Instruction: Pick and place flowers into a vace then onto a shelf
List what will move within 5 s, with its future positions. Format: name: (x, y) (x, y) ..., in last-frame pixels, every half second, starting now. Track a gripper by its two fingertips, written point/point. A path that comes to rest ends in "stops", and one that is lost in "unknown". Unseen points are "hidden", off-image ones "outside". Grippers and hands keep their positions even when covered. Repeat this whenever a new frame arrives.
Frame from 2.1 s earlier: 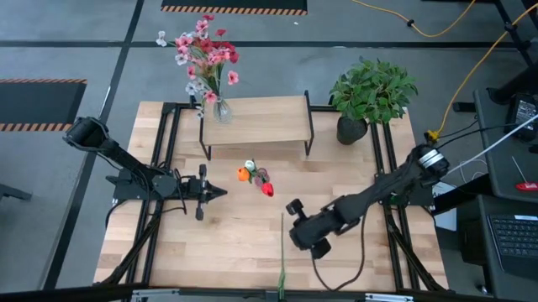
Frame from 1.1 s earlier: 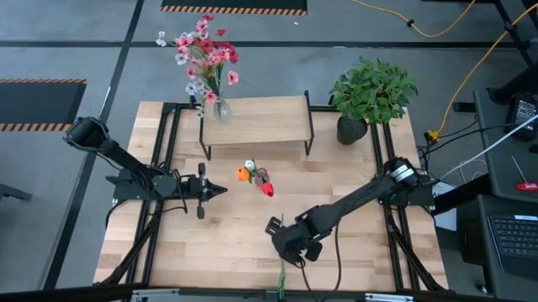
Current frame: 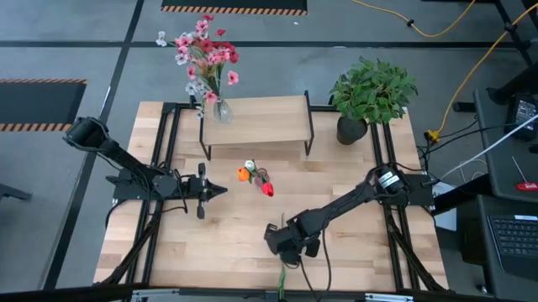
black tulip: (282, 265) (284, 265) (286, 265) (291, 262) (286, 249) (271, 228) (264, 224) (271, 219) (286, 195) (279, 176) (273, 170)
robot's right gripper: (289, 248)/(283, 246) (293, 247)/(287, 244) (295, 243)/(295, 243) (302, 236)/(302, 236) (306, 217)/(306, 217) (295, 203)/(295, 203) (291, 204)/(291, 204) (289, 204)/(289, 204) (289, 188)/(289, 188) (278, 175)/(278, 175) (267, 170)/(267, 170)

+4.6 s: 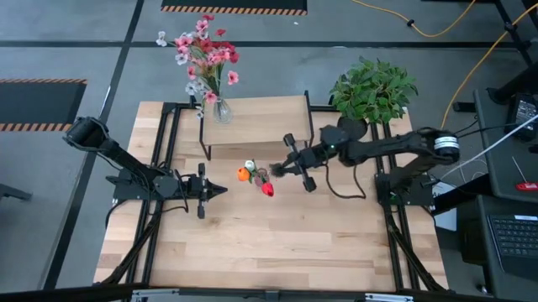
black tulip: (277, 173) (272, 170) (268, 167) (265, 166) (262, 167) (260, 168) (257, 168) (261, 169) stops
robot's right gripper: (274, 174)/(274, 174) (267, 170)/(267, 170) (266, 168)/(266, 168) (263, 170)/(263, 170) (262, 173)/(262, 173) (262, 173)/(262, 173) (262, 173)/(262, 172) (264, 176)/(261, 169) (266, 175)/(262, 166) (276, 177)/(272, 169) (277, 178)/(273, 170)

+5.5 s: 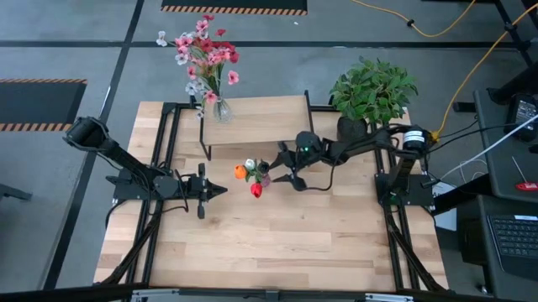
black tulip: (262, 169) (262, 169) (262, 169) (262, 169) (262, 169) (260, 167) (264, 163) (277, 152) (289, 135) (301, 103) (307, 93)
small pink glass vase: (262, 178) (262, 178) (262, 178) (262, 178) (262, 178) (261, 178) (261, 179) (266, 167) (274, 144) (282, 121) (284, 114)
red tulip: (257, 186) (257, 186) (257, 186) (257, 186) (257, 186) (253, 183) (259, 180) (273, 169) (285, 150) (291, 117) (305, 107)
orange tulip: (245, 173) (245, 173) (245, 173) (245, 173) (245, 173) (243, 171) (243, 168) (255, 158) (273, 139) (280, 104) (287, 100)
white tulip: (252, 168) (252, 168) (252, 168) (252, 168) (252, 168) (250, 166) (251, 165) (260, 152) (273, 130) (281, 99) (285, 96)
robot's right gripper: (272, 181)/(268, 169) (268, 182)/(264, 168) (265, 182)/(262, 167) (260, 182)/(258, 167) (260, 182)/(259, 170) (259, 181)/(258, 175) (257, 179)/(255, 173) (262, 175)/(261, 169) (270, 142)/(272, 136) (280, 115)/(283, 110) (282, 107)/(286, 103)

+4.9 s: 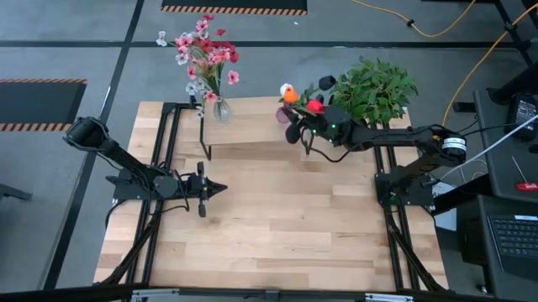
black tulip: (309, 93) (293, 91) (291, 93) (289, 96) (287, 98) (287, 99) (286, 98) (285, 95) (285, 95) (284, 99) (281, 104)
red tulip: (308, 107) (287, 107) (284, 110) (282, 113) (279, 115) (276, 114) (274, 112) (273, 109) (272, 108) (271, 112) (265, 116)
orange tulip: (289, 100) (277, 100) (274, 103) (271, 105) (269, 107) (266, 104) (266, 102) (265, 100) (265, 98) (263, 102) (258, 105)
white tulip: (287, 96) (274, 96) (272, 97) (270, 99) (268, 100) (268, 99) (268, 97) (268, 95) (268, 94) (266, 97) (264, 100)
robot's right gripper: (283, 107)/(287, 103) (274, 108)/(278, 103) (272, 108)/(276, 104) (272, 109)/(277, 103) (271, 111)/(276, 104) (271, 111)/(277, 104) (271, 110)/(276, 104) (272, 110)/(277, 104) (272, 109)/(276, 104) (271, 111)/(279, 101) (270, 111)/(279, 100)

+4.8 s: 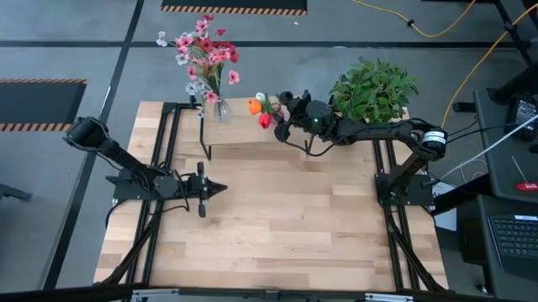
red tulip: (268, 117) (260, 114) (261, 102) (261, 96) stops
orange tulip: (260, 107) (256, 102) (259, 89) (260, 83) stops
white tulip: (264, 101) (264, 98) (269, 90) (272, 86) stops
robot's left gripper: (228, 187)/(228, 188) (228, 187)/(228, 188) (228, 187)/(228, 188) (228, 187)/(228, 188) (228, 188)/(228, 188) (228, 188)/(228, 188) (228, 188)/(228, 188) (228, 188)/(228, 188) (228, 190)/(228, 190) (224, 182)/(224, 182) (218, 173)/(218, 173)
robot's right gripper: (270, 111)/(279, 100) (270, 110)/(279, 100) (272, 110)/(281, 100) (271, 112)/(279, 102) (275, 110)/(283, 100) (274, 113)/(282, 103) (281, 115)/(288, 104) (298, 131)/(304, 119) (309, 161)/(309, 161) (310, 166)/(310, 166) (313, 170)/(313, 170)

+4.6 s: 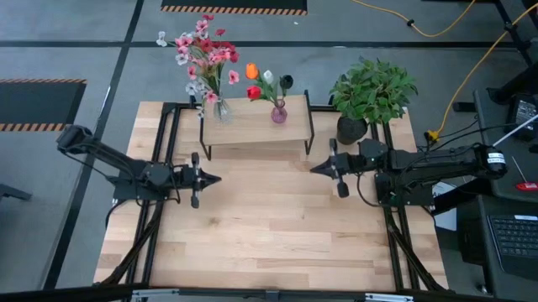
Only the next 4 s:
robot's left gripper: (222, 180)/(222, 180) (217, 171)/(217, 171) (215, 162)/(215, 162) (214, 152)/(214, 152) stops
robot's right gripper: (310, 170)/(310, 170) (315, 168)/(315, 168) (329, 163)/(329, 163) (332, 160)/(332, 160) (332, 160)/(331, 159) (332, 163)/(331, 162) (336, 174)/(336, 173) (336, 179)/(336, 178) (336, 179)/(336, 178)

